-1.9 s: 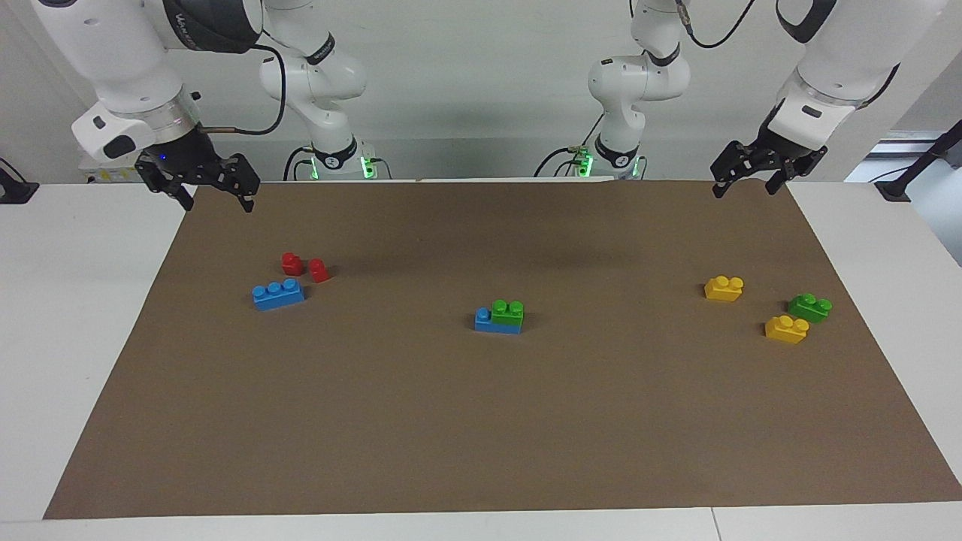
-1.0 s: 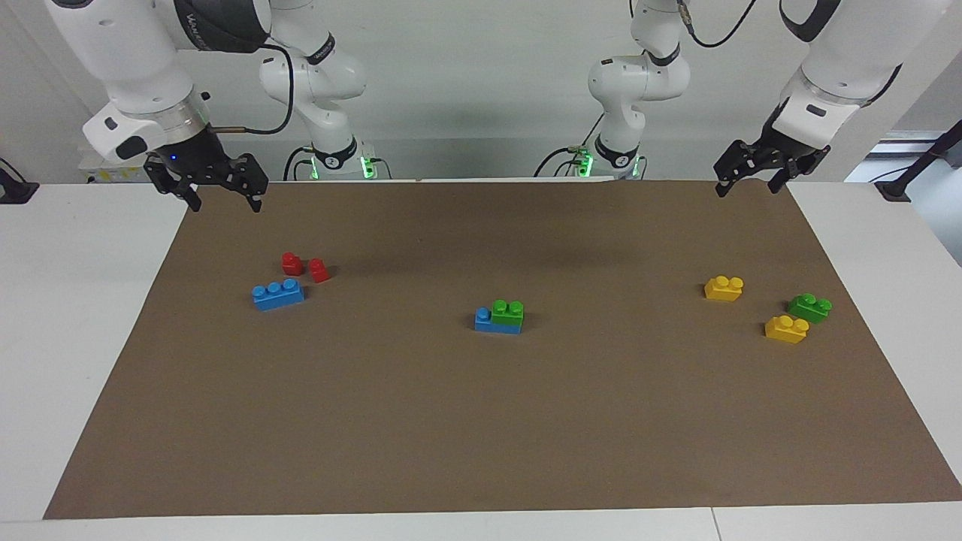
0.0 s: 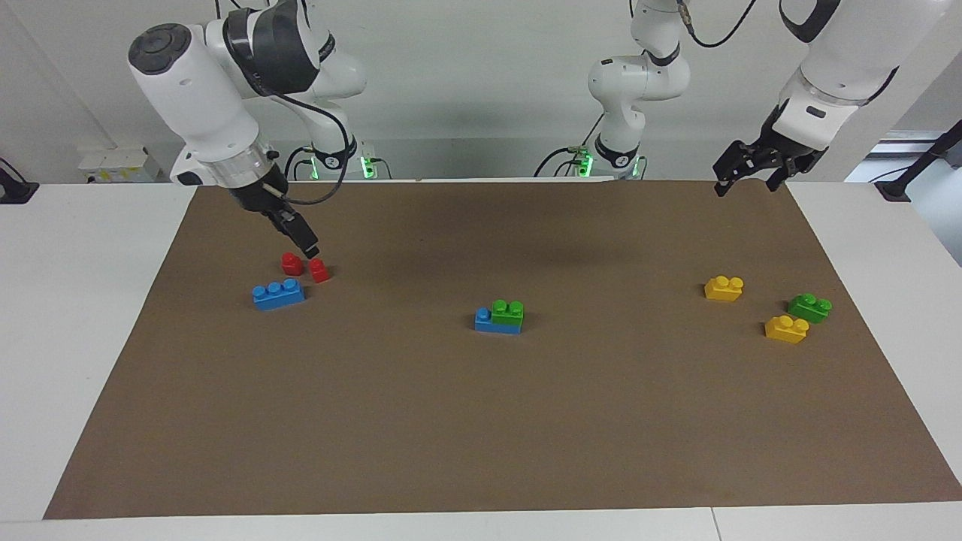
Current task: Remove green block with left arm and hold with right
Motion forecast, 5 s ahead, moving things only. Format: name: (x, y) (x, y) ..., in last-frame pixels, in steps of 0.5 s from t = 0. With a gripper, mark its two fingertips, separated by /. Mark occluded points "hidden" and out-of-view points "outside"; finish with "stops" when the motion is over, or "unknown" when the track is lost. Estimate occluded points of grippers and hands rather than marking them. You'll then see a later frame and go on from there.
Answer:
robot's left gripper: (723, 192)/(771, 186) (702, 192)/(745, 180) (654, 201)/(687, 180) (615, 219)/(630, 190) (595, 235)/(596, 204) (555, 261)/(551, 228) (538, 274)/(530, 241) (525, 290)/(516, 256) (515, 318)/(508, 282) (518, 322)/(510, 286) (519, 326)/(511, 290)
robot's right gripper: (287, 229)/(314, 255) (355, 247)/(366, 281) (411, 255)/(415, 290) (436, 263)/(434, 299) (458, 269)/(458, 304) (465, 280)/(464, 315) (463, 288)/(462, 322) (469, 295)/(468, 330) (477, 298)/(477, 331) (480, 300)/(480, 334) (477, 309)/(478, 335)

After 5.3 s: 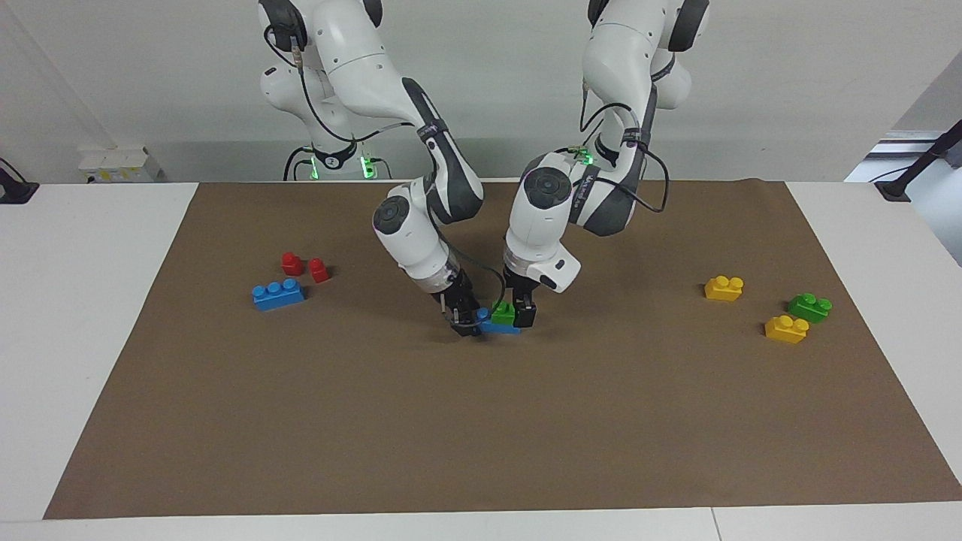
green block: (507, 314) (507, 311) (507, 309) (505, 308) (507, 306) (555, 297) (621, 292) (683, 290) (704, 304) (717, 322) (716, 331)
long blue block: (498, 322) (498, 320) (498, 319) (497, 319) (496, 319) (496, 319) (491, 319) (479, 322) (414, 331) (343, 337) (329, 346)
robot's left gripper: (519, 326)/(511, 290) (518, 328)/(510, 292) (518, 328)/(510, 293) (512, 319)/(510, 305) (513, 318)/(511, 304) (569, 306)/(564, 292) (632, 303)/(628, 288) (692, 303)/(693, 289) (725, 306)/(729, 294) (728, 334)/(732, 322) (724, 343)/(728, 331)
robot's right gripper: (477, 311)/(478, 334) (478, 316)/(479, 330) (479, 317)/(480, 329) (477, 318)/(478, 330) (476, 319)/(478, 331) (475, 319)/(477, 331) (475, 319)/(477, 331) (459, 322)/(461, 335) (375, 336)/(377, 350) (316, 344)/(319, 357) (308, 352)/(310, 364)

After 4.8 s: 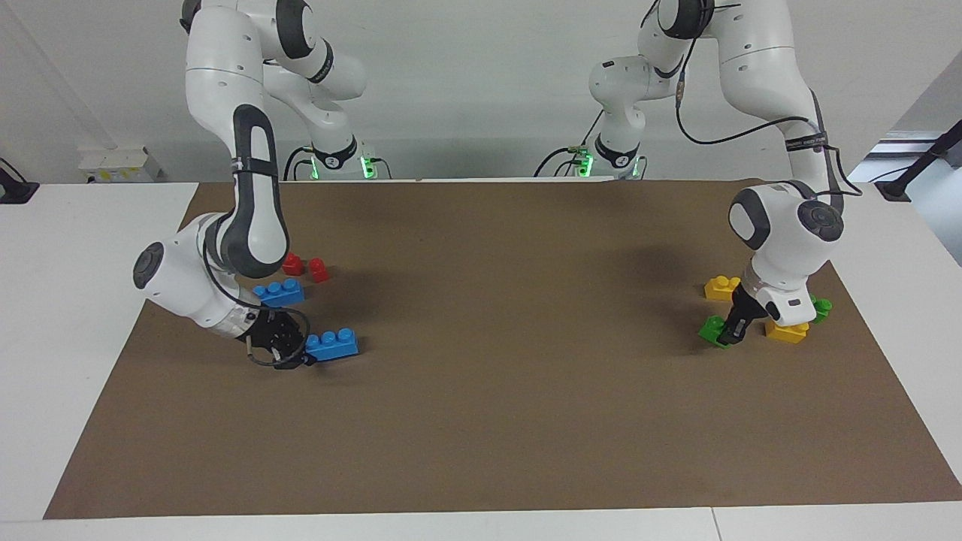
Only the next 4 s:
robot's left gripper: (724, 342)/(728, 331) (721, 345)/(728, 330) (726, 346)/(743, 319) (734, 302)/(762, 282) (734, 229)/(776, 221) (747, 195)/(791, 185) (738, 198)/(782, 188) stops
robot's right gripper: (312, 350)/(314, 362) (308, 352)/(310, 365) (308, 352)/(310, 365) (303, 344)/(307, 376) (298, 340)/(303, 373) (274, 306)/(293, 334) (234, 262)/(278, 271) (223, 229)/(276, 230) (216, 204)/(269, 204)

